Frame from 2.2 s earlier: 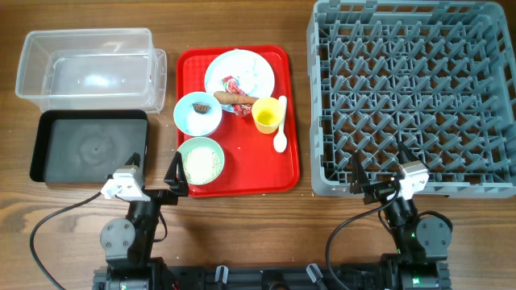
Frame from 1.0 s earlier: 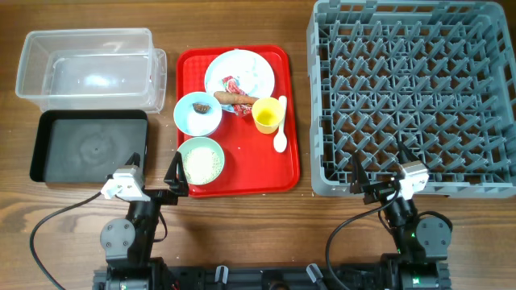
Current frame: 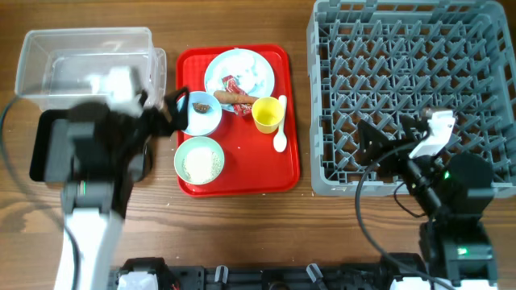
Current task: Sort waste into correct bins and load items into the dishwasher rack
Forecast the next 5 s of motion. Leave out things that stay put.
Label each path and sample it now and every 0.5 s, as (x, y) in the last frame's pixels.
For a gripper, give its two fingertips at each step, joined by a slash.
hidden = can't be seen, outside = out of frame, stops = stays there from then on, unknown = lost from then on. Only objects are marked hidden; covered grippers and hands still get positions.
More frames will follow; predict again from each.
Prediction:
light blue bowl: (198, 114) (198, 114) (198, 114) (198, 117) (145, 114) (91, 127) (91, 117) (145, 110) (195, 114) (199, 122) (199, 122)
brown food scrap: (201, 107) hidden hidden hidden hidden (93, 135) hidden (84, 156) stops
robot's left gripper: (148, 92)/(187, 91) (211, 102)/(248, 104) (211, 124)/(232, 125) (220, 118)/(221, 118) (140, 95)/(140, 95) (91, 107)/(91, 107) (71, 105)/(71, 105) (160, 73)/(160, 72) (225, 126)/(225, 126) (209, 113)/(233, 113) (215, 167)/(232, 163)
robot's right gripper: (361, 122)/(401, 118) (352, 118)/(387, 128) (347, 118)/(381, 130) (347, 118)/(381, 130) (347, 118)/(381, 130) (346, 123)/(380, 135) (346, 123)/(380, 135) (347, 120)/(381, 132) stops

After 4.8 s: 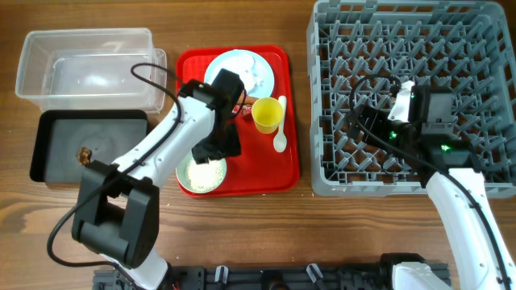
mint green bowl: (202, 168) (197, 161) (186, 143) (116, 126) (112, 120) (107, 120) (96, 121) (170, 110) (184, 136) (198, 161) (204, 171)
white rice: (204, 172) (200, 165) (189, 147) (110, 136) (109, 155) stops
robot's left gripper: (210, 160)/(231, 156) (226, 169)/(226, 169) (214, 136)/(214, 136) (125, 113)/(125, 112) (103, 108)/(103, 108) (89, 105)/(89, 105) (80, 108)/(80, 108) (167, 102)/(167, 102) (223, 155)/(223, 155) (229, 141)/(255, 141) (246, 109)/(264, 109)

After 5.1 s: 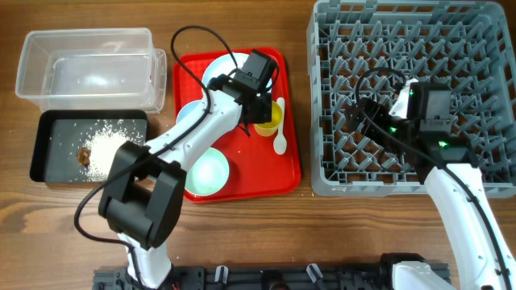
yellow cup: (267, 118) (268, 106) (243, 83) (260, 83) (259, 83) (231, 65) (244, 62) (250, 62) (262, 56) (297, 31) (340, 67)
robot's left gripper: (252, 112)/(259, 112) (256, 108)/(256, 108) (230, 88)/(230, 88) (245, 86)/(245, 86) (254, 95)/(254, 95) (220, 71)/(220, 71) (233, 68)/(233, 68) (244, 68)/(244, 68) (243, 69)/(245, 64) (241, 70)/(245, 63) (202, 82)/(213, 74)
robot's right gripper: (347, 111)/(378, 128) (343, 104)/(372, 119) (328, 69)/(344, 70) (300, 74)/(338, 67) (277, 78)/(308, 56) (293, 61)/(293, 41) (287, 67)/(284, 47) (264, 79)/(258, 55) (262, 74)/(258, 57) (302, 39)/(306, 32) (337, 68)/(361, 75)

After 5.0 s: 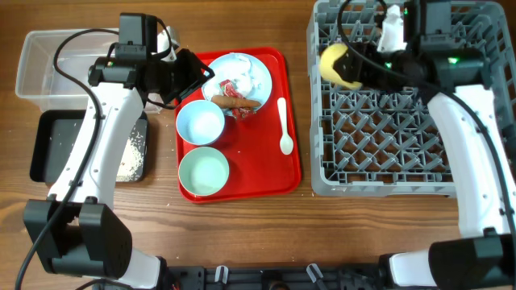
mint green bowl: (204, 171) (204, 171) (204, 171) (204, 171) (205, 170) (207, 168) (279, 93) (320, 68) (349, 60) (355, 65) (340, 81)
yellow cup: (340, 67) (351, 106) (363, 144) (369, 168) stops
robot's left gripper: (202, 82)/(213, 74) (190, 88)/(202, 81) (187, 91)/(200, 83) (186, 91)/(200, 83) (142, 88)/(160, 71) (101, 107)/(124, 75) stops
robot's right gripper: (337, 68)/(361, 75) (361, 138)/(390, 145) (353, 151)/(390, 162) (322, 69)/(353, 75) (228, 132)/(253, 127) (224, 157)/(233, 154) (262, 119)/(262, 119) (390, 38)/(391, 38) (379, 46)/(380, 46) (335, 67)/(356, 51) (237, 53)/(274, 45)

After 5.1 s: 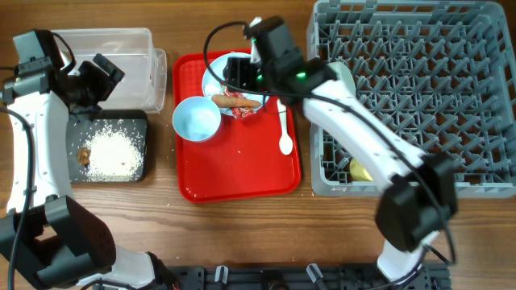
light blue bowl: (197, 119) (202, 114) (317, 78) (463, 42) (430, 53) (411, 61) (403, 70) (385, 81) hidden (376, 89) (376, 89)
robot's left gripper: (100, 107)/(124, 75) (100, 107)/(124, 75) (100, 107)/(124, 75) (101, 108)/(124, 75) (101, 108)/(124, 75) (101, 108)/(124, 75) (101, 108)/(124, 75) (101, 108)/(124, 75) (100, 108)/(124, 75) (100, 108)/(124, 75) (111, 100)/(133, 74)
robot's right gripper: (225, 72)/(252, 71) (222, 126)/(223, 126) (384, 49)/(384, 49) (445, 57)/(445, 57) (414, 59)/(415, 58) (429, 52)/(429, 52) (423, 56)/(423, 56) (360, 71)/(386, 43) (257, 64)/(293, 56) (248, 79)/(276, 76) (256, 97)/(282, 98)

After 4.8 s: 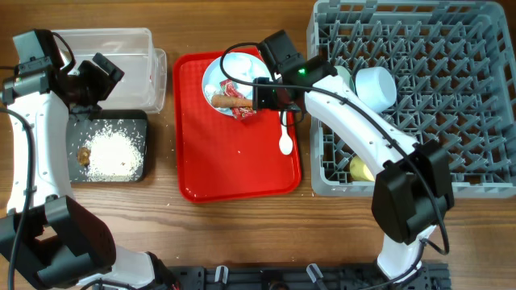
carrot: (235, 102) (235, 102) (235, 102) (235, 102) (236, 101) (236, 101) (236, 101) (236, 101) (237, 102) (235, 81) (87, 93)
red wrapper: (236, 100) (236, 100) (236, 100) (233, 101) hidden hidden (107, 66) stops
crumpled white napkin: (236, 78) (236, 78) (236, 78) (236, 78) (241, 72) (134, 59) (108, 84) stops
robot's left gripper: (100, 107)/(123, 74) (172, 53)/(207, 39) (229, 80)/(263, 83) (244, 86)/(244, 86) (241, 36)/(241, 36) (92, 32)/(92, 32) (90, 50)/(124, 26) (226, 99)/(248, 86) (231, 108)/(249, 93) (231, 81)/(237, 77) (79, 99)/(84, 92)
robot's right gripper: (257, 99)/(280, 100) (290, 72)/(320, 78) (304, 67)/(337, 75) (303, 67)/(337, 75) (304, 67)/(338, 75) (304, 67)/(338, 75) (304, 67)/(338, 75) (304, 67)/(339, 75) stops

